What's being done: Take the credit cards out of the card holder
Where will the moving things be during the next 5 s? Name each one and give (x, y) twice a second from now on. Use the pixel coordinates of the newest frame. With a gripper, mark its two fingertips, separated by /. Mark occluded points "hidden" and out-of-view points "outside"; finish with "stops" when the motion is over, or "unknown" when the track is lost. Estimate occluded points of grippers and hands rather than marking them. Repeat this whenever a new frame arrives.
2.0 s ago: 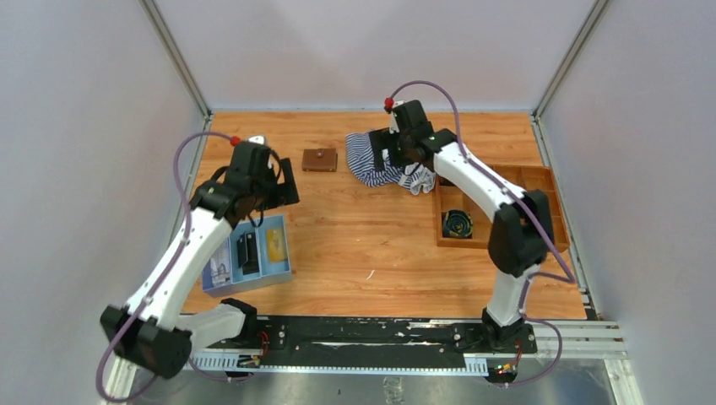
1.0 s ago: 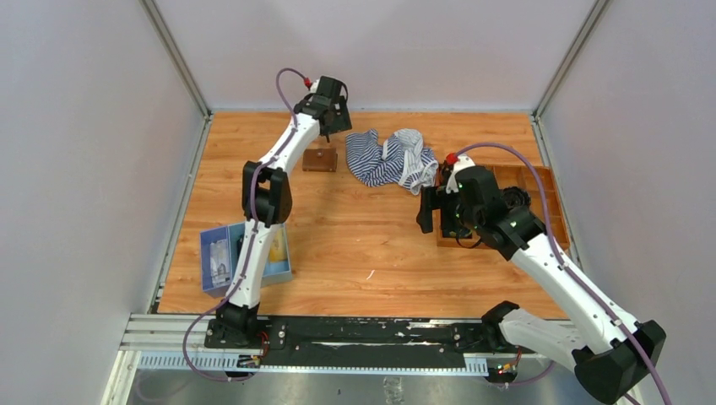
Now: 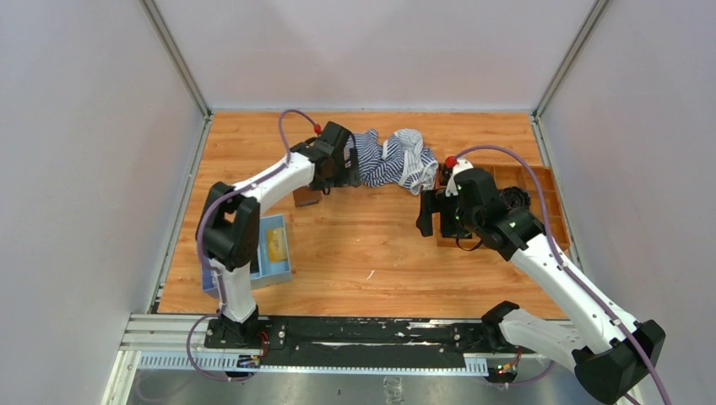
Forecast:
brown leather card holder: (305, 189) (305, 189) (305, 189) (303, 188) (325, 212) (352, 244) (369, 257) (376, 262) stops
robot's left gripper: (325, 187)/(354, 184) (298, 180)/(327, 175) (289, 185)/(317, 179) (291, 191)/(318, 187) (301, 199)/(326, 196) (337, 243)/(364, 240) (356, 259)/(387, 255) (330, 248)/(360, 245) (340, 255)/(369, 253) (343, 255)/(371, 252) (346, 254)/(375, 251)
robot's right gripper: (418, 223)/(449, 217) (418, 226)/(448, 221) (419, 228)/(449, 223) (418, 228)/(448, 223) (418, 228)/(447, 224) (425, 233)/(456, 230) (435, 243)/(465, 243) (400, 266)/(419, 261) (381, 262)/(394, 259) (380, 262)/(387, 260) (384, 258)/(384, 258)

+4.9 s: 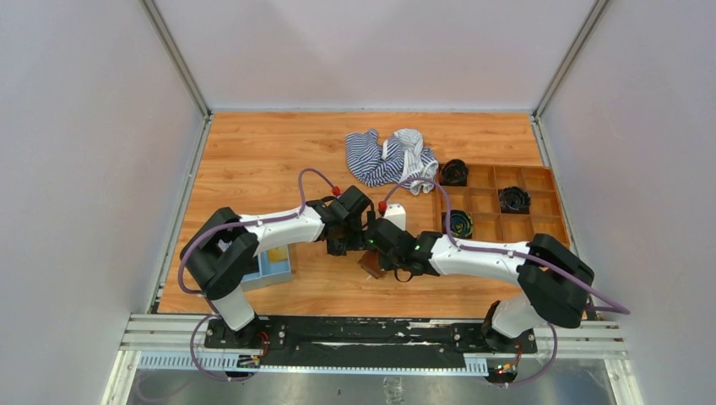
robot's left gripper: (346, 254)/(375, 251) (349, 253)/(377, 251) (349, 252)/(375, 254) (350, 252)/(375, 256) (350, 252)/(375, 256) (350, 251)/(376, 256) (342, 253)/(370, 262) (328, 252)/(358, 258) (326, 254)/(356, 261) (350, 250)/(379, 260) (370, 260)/(398, 274)
robot's right gripper: (383, 258)/(383, 258) (388, 260)/(389, 260) (386, 256)/(395, 255) (389, 259)/(398, 258) (391, 258)/(397, 258) (403, 262)/(411, 262) (415, 271)/(428, 272) (378, 257)/(393, 255) (400, 266)/(413, 265) (412, 274)/(425, 275) (428, 268)/(441, 272)

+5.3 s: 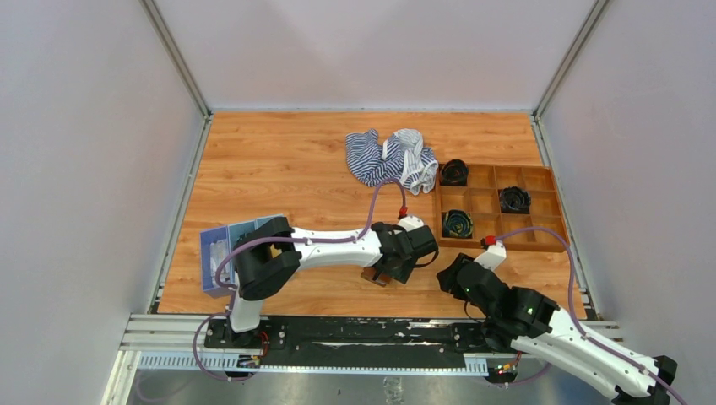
brown leather card holder: (381, 264) (373, 260) (369, 257) (368, 256) (373, 261) (379, 267) (379, 267) (379, 266) (382, 265) (389, 265) (390, 266)
robot's left gripper: (374, 260)/(397, 272) (375, 257)/(388, 265) (375, 253)/(380, 257) (364, 251)/(381, 263) (369, 256)/(369, 256) (377, 252)/(377, 252) (356, 251)/(356, 251) (353, 259)/(353, 259) (348, 263)/(348, 263) (349, 260)/(350, 261) (360, 233)/(367, 235)
robot's right gripper: (440, 273)/(454, 277) (444, 275)/(458, 279) (445, 274)/(459, 279) (444, 275)/(459, 279) (444, 274)/(458, 278) (435, 265)/(449, 268) (393, 264)/(403, 264) (374, 255)/(383, 254) (398, 261)/(408, 262) (405, 269)/(412, 269) (402, 272)/(405, 272)

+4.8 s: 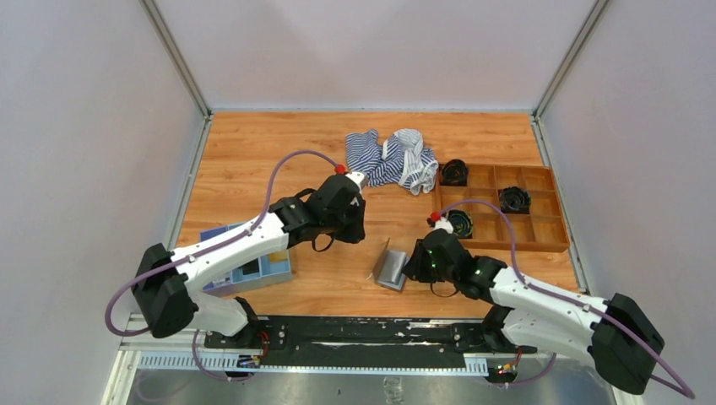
robot's left gripper: (359, 234)/(364, 235) (364, 239)/(371, 240) (363, 247)/(370, 248) (370, 265)/(375, 265) stops
robot's right gripper: (404, 269)/(408, 269) (390, 264)/(394, 264) (372, 261)/(375, 261) (370, 261)/(373, 261) (381, 263)/(386, 263) (389, 261)/(395, 261) (407, 268)/(414, 269) (417, 275)/(422, 276) (402, 262)/(408, 263) (391, 263)/(398, 264) (393, 260)/(402, 262)

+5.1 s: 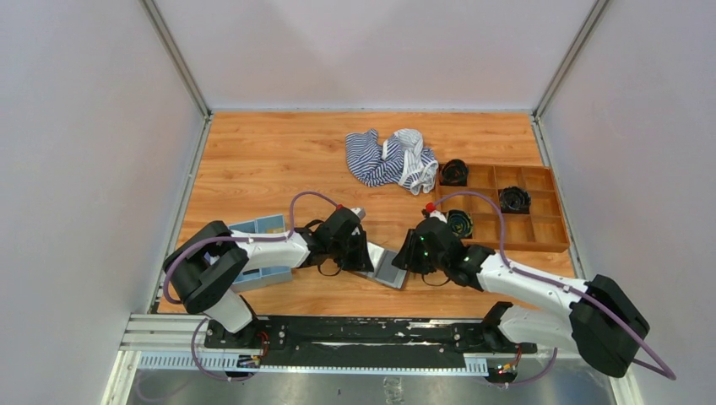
robot's left gripper: (369, 269)/(373, 269) (369, 269)/(373, 269) (369, 269)/(373, 269) (358, 269)/(364, 269) (343, 259)/(349, 259) (357, 258)/(363, 258) (363, 265)/(367, 265) (358, 265)/(362, 265) (356, 262)/(360, 262) (363, 263)/(367, 262) (365, 262)/(368, 262)
robot's right gripper: (394, 261)/(402, 263) (393, 263)/(401, 265) (386, 258)/(393, 259) (375, 258)/(383, 260) (356, 249)/(368, 251) (374, 243)/(382, 244) (375, 255)/(381, 256) (373, 261)/(378, 263) (372, 258)/(376, 260) (377, 259)/(379, 260) (379, 260)/(379, 260)

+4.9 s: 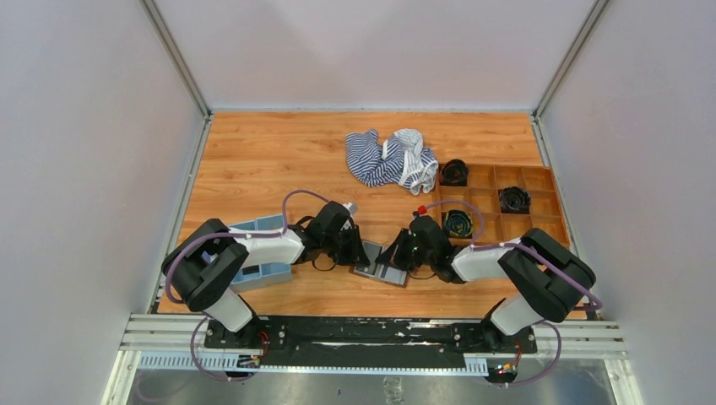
robot's left gripper: (365, 263)/(368, 262) (364, 260)/(367, 260) (364, 260)/(367, 259) (370, 266)/(378, 266) (376, 271)/(385, 271) (378, 271)/(386, 271) (377, 269)/(385, 269) (373, 265)/(379, 264) stops
robot's right gripper: (378, 260)/(378, 260) (385, 265)/(385, 265) (391, 269)/(391, 269) (400, 274)/(403, 276) (404, 276)/(408, 277) (408, 277)/(411, 279) (401, 259)/(403, 259) (395, 261)/(398, 262) (392, 264)/(395, 265) (394, 262)/(397, 263) (389, 265)/(391, 265)

